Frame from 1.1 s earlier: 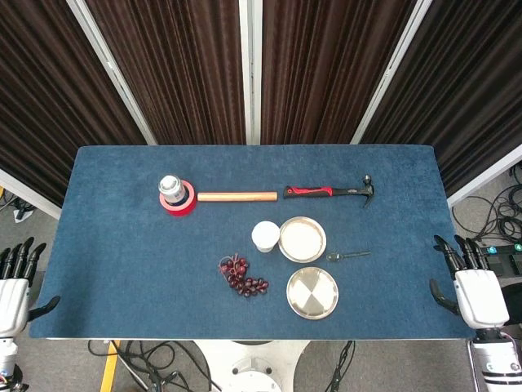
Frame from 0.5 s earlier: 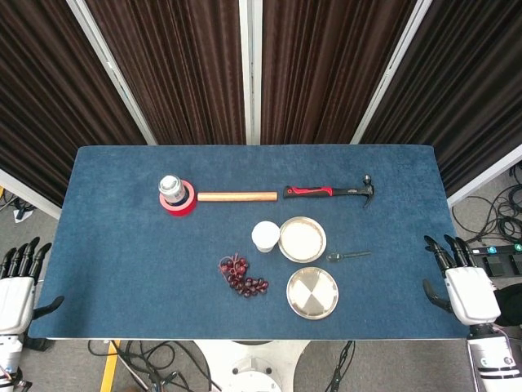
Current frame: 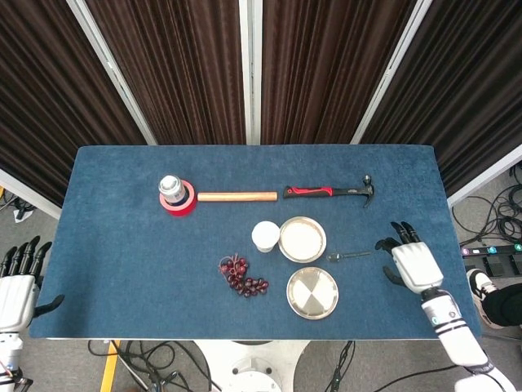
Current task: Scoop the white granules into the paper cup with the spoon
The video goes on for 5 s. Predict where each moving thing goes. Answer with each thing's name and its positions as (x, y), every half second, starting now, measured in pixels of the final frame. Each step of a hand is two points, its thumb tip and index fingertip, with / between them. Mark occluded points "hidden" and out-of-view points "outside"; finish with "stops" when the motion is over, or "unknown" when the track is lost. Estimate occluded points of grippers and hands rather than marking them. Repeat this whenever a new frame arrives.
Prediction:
clear plastic spoon: (347, 256) (347, 256) (347, 256) (348, 256) (349, 255) (352, 253) (335, 244) (320, 235) (309, 236) (315, 232) (312, 227)
right hand: (384, 266)/(376, 247) (364, 260)/(356, 248) (357, 259)/(351, 251) (354, 258)/(348, 252) (355, 257)/(350, 251) (357, 255)/(353, 249) (341, 243)/(333, 229) (323, 234)/(315, 225) (313, 235)/(303, 226) (321, 232)/(312, 222) (322, 229)/(314, 221)

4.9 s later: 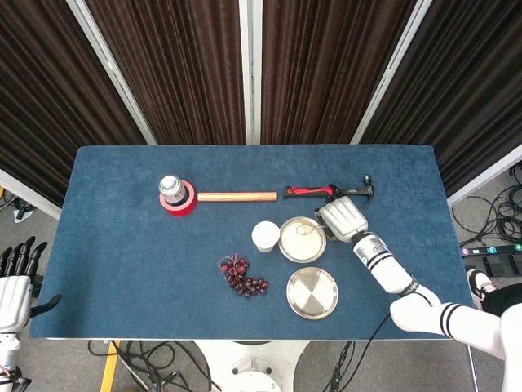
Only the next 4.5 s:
clear plastic spoon: (316, 228) (295, 225) (279, 228) hidden hidden hidden (306, 243) (314, 269) (315, 292) (314, 288)
right hand: (327, 230)/(320, 222) (303, 225)/(293, 214) (285, 226)/(277, 217) (290, 225)/(282, 220) (291, 224)/(283, 217) (293, 226)/(284, 219) (307, 238)/(296, 227) (322, 268)/(313, 259) (329, 288)/(318, 274) (366, 270)/(352, 244)

